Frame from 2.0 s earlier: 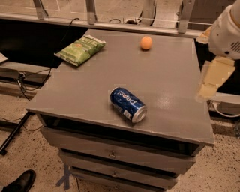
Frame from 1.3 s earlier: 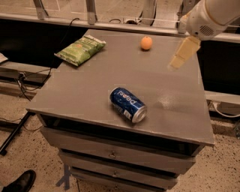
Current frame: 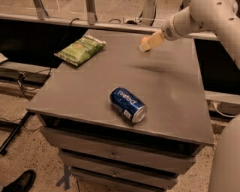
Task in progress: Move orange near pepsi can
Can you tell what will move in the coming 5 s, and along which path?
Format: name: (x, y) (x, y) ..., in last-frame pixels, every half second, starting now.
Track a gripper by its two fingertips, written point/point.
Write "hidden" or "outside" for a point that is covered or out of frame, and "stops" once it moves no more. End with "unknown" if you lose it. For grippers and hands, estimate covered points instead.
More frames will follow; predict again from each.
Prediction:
orange: (146, 43) (146, 43) (146, 43) (146, 43) (146, 43) (146, 43) (144, 42) (152, 36) (160, 32) (160, 34) (165, 40)
robot gripper: (141, 49)/(165, 25) (137, 49)/(160, 29) (135, 50)/(157, 31) (132, 51)/(154, 33) (130, 52)/(152, 35) (131, 50)/(148, 36) (137, 45)/(142, 38) (144, 39)/(150, 31) (153, 35)/(157, 27) (153, 36)/(157, 29) (158, 43)/(162, 35)

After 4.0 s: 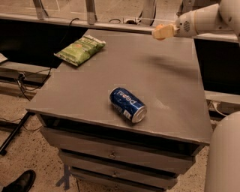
orange: (160, 32) (160, 34) (165, 40) (172, 49) (180, 58) (178, 74) (175, 84) (173, 92) (169, 99) (167, 105) (163, 107)
robot gripper: (153, 35)/(157, 27) (153, 36)/(157, 29) (158, 43)/(162, 35) (166, 53)/(169, 44) (174, 63)/(175, 52) (172, 79)/(172, 68) (170, 92)/(168, 78) (168, 100)/(166, 86) (165, 107)/(162, 92) (163, 113)/(159, 98) (159, 116)/(155, 101)

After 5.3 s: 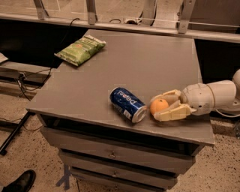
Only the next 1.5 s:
robot gripper: (155, 117)/(151, 101) (157, 120)/(149, 94) (166, 125)/(153, 86) (171, 125)/(157, 83)

